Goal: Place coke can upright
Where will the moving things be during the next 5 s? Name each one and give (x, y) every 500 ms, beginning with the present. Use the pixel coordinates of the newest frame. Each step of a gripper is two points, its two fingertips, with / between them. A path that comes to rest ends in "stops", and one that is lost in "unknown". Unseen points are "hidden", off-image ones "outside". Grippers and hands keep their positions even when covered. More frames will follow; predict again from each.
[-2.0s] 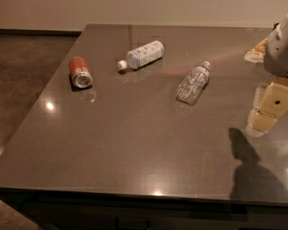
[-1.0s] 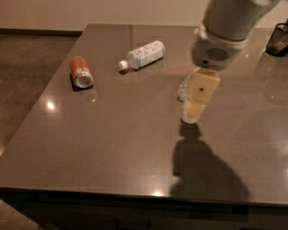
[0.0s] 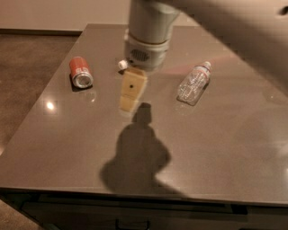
robot gripper: (126, 114)/(152, 55) (100, 106)/(138, 53) (91, 101)/(133, 55) (85, 97)/(130, 55) (77, 91)/(126, 53) (73, 84)/(126, 57) (67, 81)/(122, 62) (59, 80)/(115, 65) (51, 79)/(108, 69) (49, 80)/(102, 70) (55, 77)/(95, 69)

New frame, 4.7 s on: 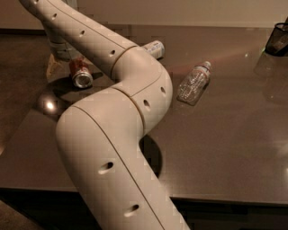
red coke can: (81, 72) (81, 72) (79, 73) (77, 69) (79, 68) (84, 69) (87, 73) (85, 76) (84, 75) (87, 74) (91, 71)
robot gripper: (49, 81)/(100, 70) (58, 75)/(93, 68) (65, 74)/(87, 66) (63, 72)/(85, 63) (64, 72)/(87, 60) (67, 72)/(90, 59) (68, 74)/(93, 58) (64, 76)/(89, 61) (63, 75)/(87, 60) (67, 73)/(90, 58) (72, 67)/(97, 56)

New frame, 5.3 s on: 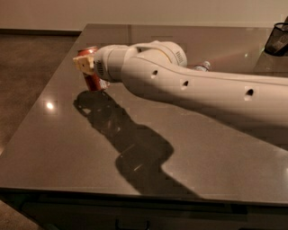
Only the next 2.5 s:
red coke can: (94, 69) (99, 71) (100, 74) (99, 76) (98, 80) (99, 82)
robot gripper: (76, 62)/(101, 54) (82, 63)/(108, 55) (83, 66)/(109, 57) (83, 69)/(109, 59) (83, 72)/(109, 62) (81, 75)/(111, 65)

